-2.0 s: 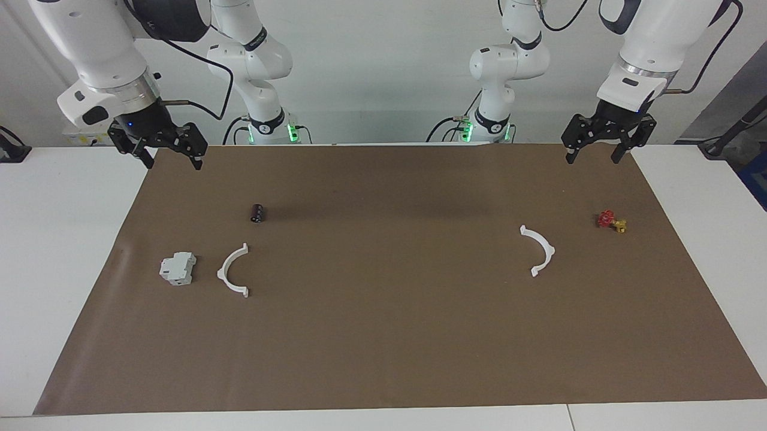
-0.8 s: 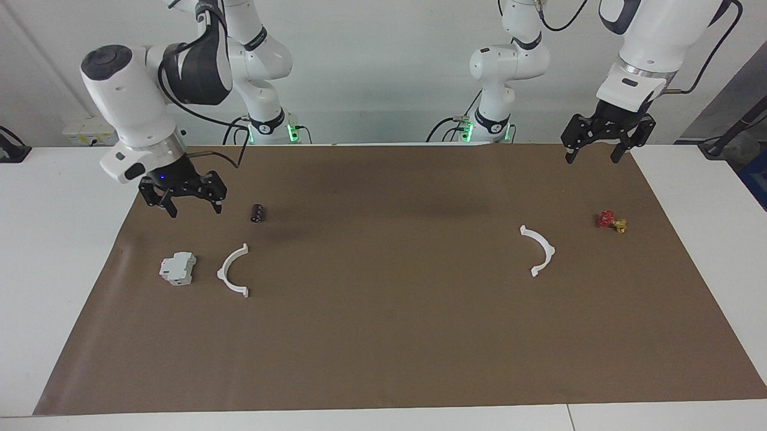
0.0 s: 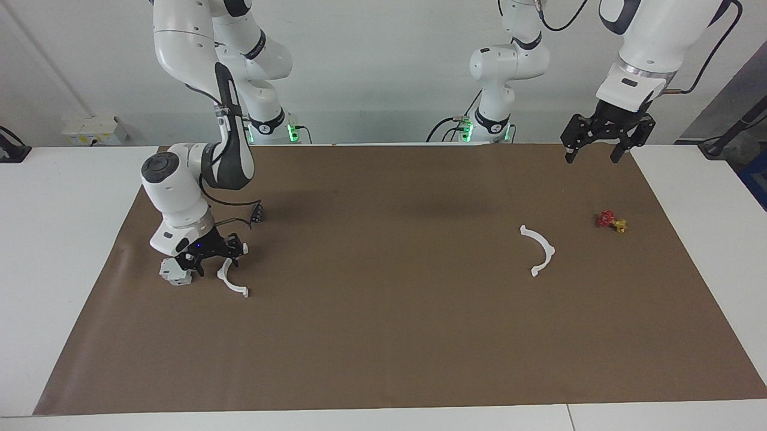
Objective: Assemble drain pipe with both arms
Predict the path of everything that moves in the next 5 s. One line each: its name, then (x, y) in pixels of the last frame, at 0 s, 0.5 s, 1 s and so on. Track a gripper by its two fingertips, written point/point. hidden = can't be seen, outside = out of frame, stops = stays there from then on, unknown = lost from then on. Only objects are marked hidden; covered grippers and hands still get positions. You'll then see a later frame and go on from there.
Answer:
white half-ring pipe clamp: (232, 271) (233, 270) (255, 265) (334, 256) (373, 258) (380, 258) stops
robot's left gripper: (574, 158)/(616, 157) (574, 158)/(616, 157) (574, 158)/(616, 157) (574, 158)/(616, 157) (574, 158)/(616, 157) (574, 158)/(616, 157) (570, 180)/(612, 179) (560, 223)/(597, 221) (555, 238)/(588, 235) (545, 249)/(571, 240) (544, 250)/(569, 239)
robot's right gripper: (202, 273)/(235, 265) (212, 281)/(229, 276) (233, 274)/(241, 272) (324, 261)/(331, 259) (361, 264)/(368, 263) (367, 264)/(375, 262) (338, 258)/(373, 256) (246, 235)/(284, 238) (169, 212)/(209, 215) (142, 174)/(186, 177) (144, 165)/(187, 168)

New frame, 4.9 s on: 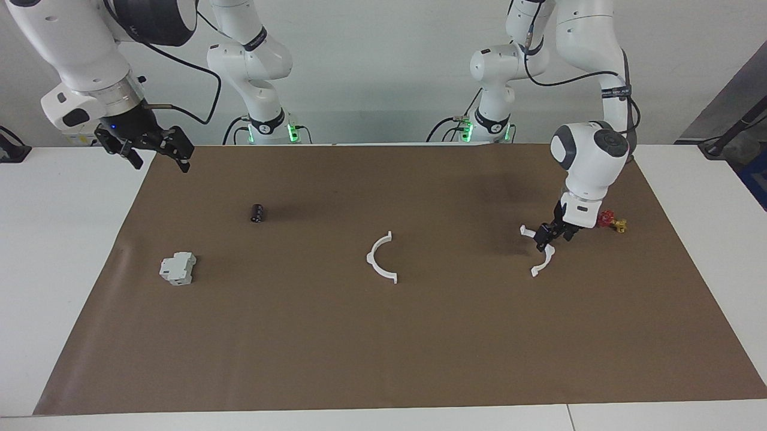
white half-ring pipe clamp: (541, 249) (541, 249) (541, 251) (535, 251) (523, 252) (473, 248) (451, 243) (451, 248) (442, 256) (426, 255) (420, 253)
robot's left gripper: (544, 250)/(569, 240) (543, 250)/(565, 240) (550, 249)/(555, 246) (542, 249)/(547, 247) (532, 250)/(537, 247) (479, 245)/(484, 243) (457, 241)/(462, 239) (458, 247)/(464, 244) (452, 255)/(458, 253) (426, 249)/(431, 247) (426, 250)/(431, 247)

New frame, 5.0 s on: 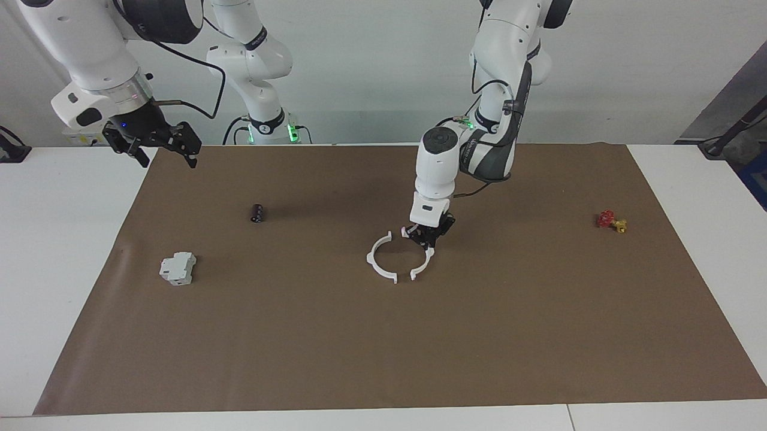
robot's left gripper: (426, 250)/(432, 247) (419, 249)/(424, 246) (413, 246)/(418, 244) (414, 248)/(419, 245) (417, 252)/(423, 250) (416, 253)/(422, 250) (415, 253)/(421, 250) (415, 253)/(420, 251) (414, 253)/(419, 251) (414, 253)/(419, 251) (407, 256)/(430, 247)

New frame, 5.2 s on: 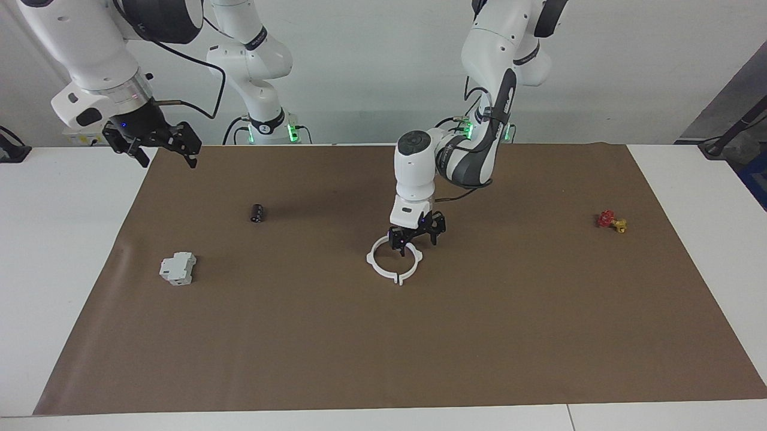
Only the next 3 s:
robot's left gripper: (404, 256)/(432, 245) (409, 254)/(438, 241) (435, 232)/(466, 217) (540, 202)/(576, 193) (591, 158)/(632, 157) (577, 161)/(619, 158) (567, 165)/(609, 163)

